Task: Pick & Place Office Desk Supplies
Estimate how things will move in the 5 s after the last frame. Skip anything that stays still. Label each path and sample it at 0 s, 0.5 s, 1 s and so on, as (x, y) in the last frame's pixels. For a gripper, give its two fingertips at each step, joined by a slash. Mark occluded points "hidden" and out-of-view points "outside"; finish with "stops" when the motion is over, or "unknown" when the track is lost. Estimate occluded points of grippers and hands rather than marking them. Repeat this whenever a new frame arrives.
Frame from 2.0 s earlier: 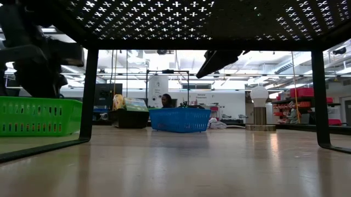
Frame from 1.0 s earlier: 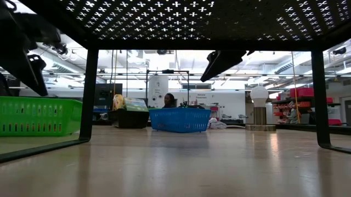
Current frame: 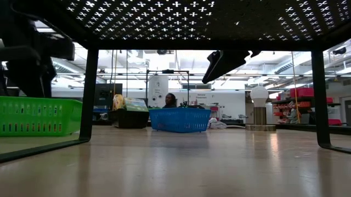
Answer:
green plastic basket: (36, 117) (36, 117) (37, 116) (38, 117) (42, 111) (54, 81) (73, 49) (92, 17) (106, 10) (114, 6) (128, 7)
black perforated metal shelf: (202, 60) (202, 60) (202, 60) (202, 60) (202, 60) (202, 60) (202, 60) (202, 60) (202, 60) (204, 60) (211, 61)
robot's left gripper: (49, 104)/(41, 105) (73, 101)/(71, 101) (75, 105)/(75, 104) (60, 113)/(57, 109) (51, 126)/(50, 126) (74, 99)/(74, 99) (76, 58)/(76, 58) (106, 27)/(106, 27) (123, 16)/(123, 15) (121, 19)/(120, 18) (140, 28)/(140, 27)
robot's right gripper: (209, 78)/(204, 81) (208, 81)/(203, 82) (208, 84)/(204, 85) (207, 84)/(204, 85) (211, 86)/(207, 87) (204, 75)/(199, 78) (202, 73)/(197, 76) (202, 72)/(197, 75) (202, 75)/(198, 78) (206, 82)/(202, 83) (209, 85)/(205, 86)

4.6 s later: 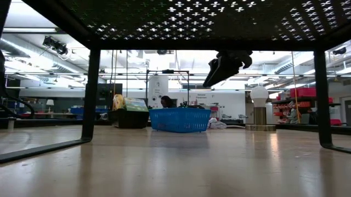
green plastic basket: (115, 5) (131, 8) (141, 10) (145, 12) (145, 13) stops
black perforated metal shelf: (204, 60) (213, 61) (218, 61) stops
robot's left gripper: (123, 18)/(123, 18) (143, 23)/(143, 23) (152, 23)/(152, 23) (165, 23)/(162, 17) (170, 15)/outside outside outside (126, 41)/(130, 37) (128, 49)/(131, 46) stops
robot's right gripper: (208, 84)/(204, 85) (209, 85)/(205, 86) (209, 85)/(205, 86) (209, 85)/(205, 86) (212, 88)/(207, 88) (209, 86)/(205, 86) (202, 78)/(195, 79) (208, 99)/(200, 100) (209, 117)/(201, 116) (204, 116)/(202, 116) (206, 117)/(206, 117)

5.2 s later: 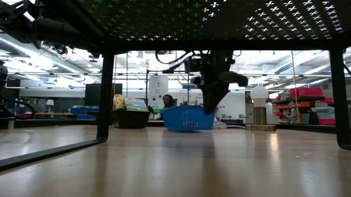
blue plastic basket: (189, 118) (199, 103) (217, 84) (236, 62) (249, 45) (260, 31) (277, 15) (293, 15) (288, 14) (282, 13) (277, 12)
robot's left gripper: (129, 51)/(132, 47) (129, 52)/(131, 49) (128, 55)/(131, 51) (128, 56)/(131, 53) (128, 59)/(130, 56) stops
robot's right gripper: (208, 115)/(207, 114) (212, 93)/(211, 93) (226, 75)/(226, 75) (255, 52)/(255, 52) (273, 13)/(273, 13) outside outside outside outside outside outside

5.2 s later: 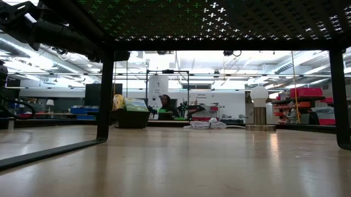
robot's left gripper: (128, 58)/(130, 55) (130, 56)/(129, 51) (131, 52)/(128, 45) (125, 37)/(125, 36) (126, 55)/(126, 55) (104, 42)/(104, 42) (108, 38)/(108, 38) (91, 20)/(90, 20) (114, 21)/(114, 21) (106, 23)/(106, 23) (85, 11)/(85, 11)

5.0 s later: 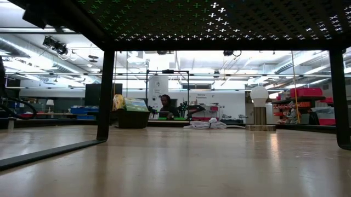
green plastic basket: (145, 14) (145, 14) (145, 11) (145, 8) (145, 6) (144, 5) stops
robot's left gripper: (76, 3)/(76, 3) (121, 17)/(121, 17) (104, 11)/(104, 11) outside outside outside outside outside outside outside outside

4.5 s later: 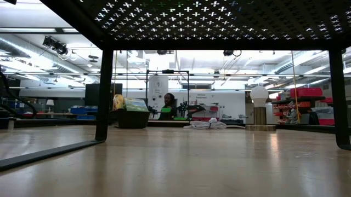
green plastic basket: (141, 1) (143, 3) (145, 5) (147, 7) (149, 8) (146, 11) (139, 13) (133, 14) (128, 15) (123, 15) (120, 15)
blue plastic basket: (277, 12) (272, 12) (267, 12) (263, 13) (260, 13) (250, 13) (243, 14) (237, 14) (231, 15) (224, 15) (219, 15)
robot's right gripper: outside outside outside outside outside outside outside outside outside outside (288, 20)/(288, 20)

